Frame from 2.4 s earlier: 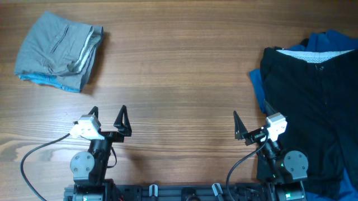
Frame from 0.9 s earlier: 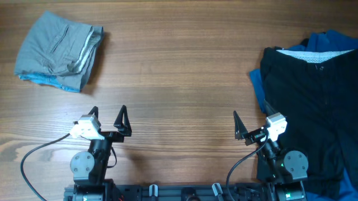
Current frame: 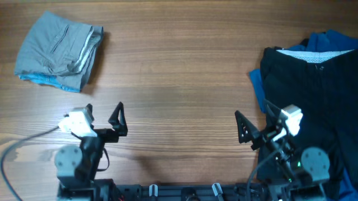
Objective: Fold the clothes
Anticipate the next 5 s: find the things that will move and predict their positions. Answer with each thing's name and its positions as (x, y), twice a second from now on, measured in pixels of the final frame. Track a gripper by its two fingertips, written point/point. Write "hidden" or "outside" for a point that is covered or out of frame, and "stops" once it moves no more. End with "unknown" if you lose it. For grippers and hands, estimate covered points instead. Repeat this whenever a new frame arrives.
black shorts: (311, 117) (311, 117) (311, 117) (311, 117) (301, 115) (240, 111) (202, 111) (201, 112) (180, 104) (147, 95) (150, 93)
robot's left gripper: (91, 104)/(120, 103) (84, 88)/(114, 79) (86, 86)/(116, 78) (86, 86)/(116, 78) (86, 86)/(116, 78) (74, 84)/(106, 74) (62, 79)/(92, 69) (159, 84)/(159, 84) (152, 80)/(152, 80) (105, 71)/(106, 70) (108, 65)/(110, 64)
robot's right gripper: (236, 111)/(262, 99) (241, 72)/(266, 78) (257, 67)/(272, 74) (263, 86)/(272, 90) (288, 72)/(288, 72) (207, 55)/(207, 55) (174, 85)/(195, 77) (231, 66)/(253, 72) (230, 72)/(252, 78) (223, 74)/(239, 79) (226, 60)/(238, 63)

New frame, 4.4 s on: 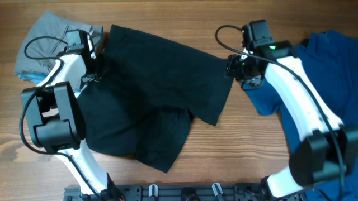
black shorts: (147, 95) (147, 95) (164, 85) (171, 81) (171, 81) (177, 78) (177, 80) (181, 89) (185, 96) (166, 95) (156, 95)
robot's left gripper: (104, 71)/(104, 70) (105, 64)/(106, 64) (113, 65)/(117, 64) (112, 71)/(119, 69) (111, 88)/(118, 86) (114, 102)/(122, 100) (112, 107)/(122, 104) (105, 99)/(121, 94) (111, 90)/(123, 85) (144, 83)/(144, 83) (109, 87)/(112, 86)
robot's right gripper: (225, 73)/(242, 79) (221, 60)/(237, 65) (249, 26)/(253, 27) (252, 53)/(263, 58) (220, 98)/(228, 100) (256, 78)/(265, 83) (230, 121)/(242, 124) (222, 150)/(222, 150) (231, 148)/(249, 157) (230, 121)/(235, 122) (222, 107)/(235, 111)

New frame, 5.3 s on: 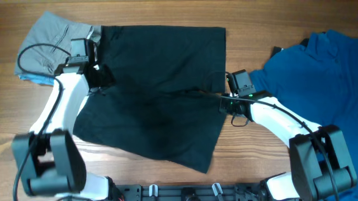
black shorts: (156, 95) (168, 93) (173, 93) (180, 91) (185, 90) (185, 90) (184, 89) (182, 87) (180, 85) (178, 87) (179, 83)
robot's left gripper: (98, 85)/(112, 79) (99, 101)/(110, 96) (100, 100)/(105, 98) (93, 109)/(111, 99) (104, 137)/(119, 125) (118, 138)/(118, 138) (117, 137)/(117, 137) (117, 137)/(117, 136) (100, 125)/(100, 125) (98, 107)/(98, 107) (101, 81)/(104, 78)
robot's right gripper: (228, 106)/(228, 106) (240, 95)/(254, 101) (233, 98)/(233, 98) (250, 87)/(251, 88) (249, 102)/(259, 108) (245, 121)/(260, 132) (242, 157)/(248, 163) (243, 158)/(243, 158) (264, 116)/(265, 117) (256, 63)/(257, 63) (234, 39)/(237, 41)

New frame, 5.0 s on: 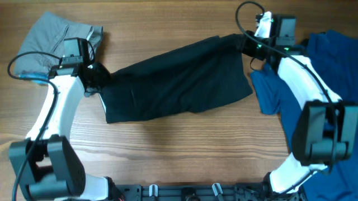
black shorts: (179, 83) (176, 81) (175, 81) (179, 93) (179, 93) (179, 93) (179, 93) (179, 93) (180, 95) (180, 99) (181, 99)
robot's left gripper: (101, 81)/(104, 78) (93, 103)/(106, 94) (97, 113)/(113, 102) (96, 105)/(113, 95) (102, 60)/(122, 54) (118, 61)/(125, 59) (122, 61)/(122, 61) (122, 60)/(122, 60) (113, 60)/(113, 60) (96, 108)/(96, 108) (96, 96)/(96, 95)
robot's right gripper: (234, 39)/(237, 41) (238, 70)/(250, 77) (237, 87)/(244, 91) (250, 103)/(267, 115) (246, 67)/(261, 74) (242, 70)/(257, 77) (245, 61)/(258, 66) (238, 66)/(240, 66) (248, 74)/(249, 74) (257, 93)/(258, 93) (247, 69)/(248, 69)

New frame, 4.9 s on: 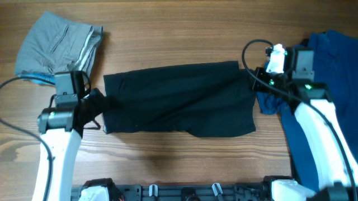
robot's left gripper: (97, 102)/(98, 102) (99, 89)/(112, 81) (106, 99)/(119, 93) (105, 58)/(119, 54) (120, 64)/(129, 60) (127, 65)/(127, 65) (121, 62)/(121, 62) (108, 92)/(108, 92) (104, 129)/(104, 129) (96, 140)/(96, 140) (94, 121)/(94, 121)
robot's right gripper: (249, 76)/(249, 76) (233, 66)/(246, 69) (233, 82)/(244, 85) (236, 68)/(249, 72) (236, 68)/(249, 71) (237, 66)/(250, 69) (238, 70)/(239, 70) (253, 74)/(254, 74) (260, 92)/(260, 92) (264, 97)/(264, 97) (245, 69)/(246, 69)

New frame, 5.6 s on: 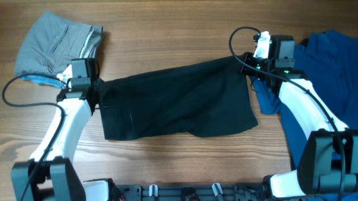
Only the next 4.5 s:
black shorts: (181, 101) (180, 101) (180, 100) (177, 103) (177, 103) (186, 101) (152, 93) (176, 96) (180, 98) (181, 99)
robot's left gripper: (94, 91)/(95, 90) (93, 95)/(102, 89) (117, 119)/(117, 119) (94, 119)/(116, 104) (95, 122)/(117, 109) (124, 110)/(125, 110) (111, 74)/(112, 74) (185, 87)/(192, 88) (163, 86)/(178, 85) (162, 122)/(165, 122)
robot's right gripper: (237, 59)/(238, 59) (236, 90)/(249, 95) (251, 115)/(251, 115) (249, 100)/(252, 101) (235, 114)/(238, 115) (236, 114)/(238, 115) (238, 109)/(241, 110) (238, 110)/(241, 111) (224, 102)/(226, 102) (210, 116)/(211, 116)

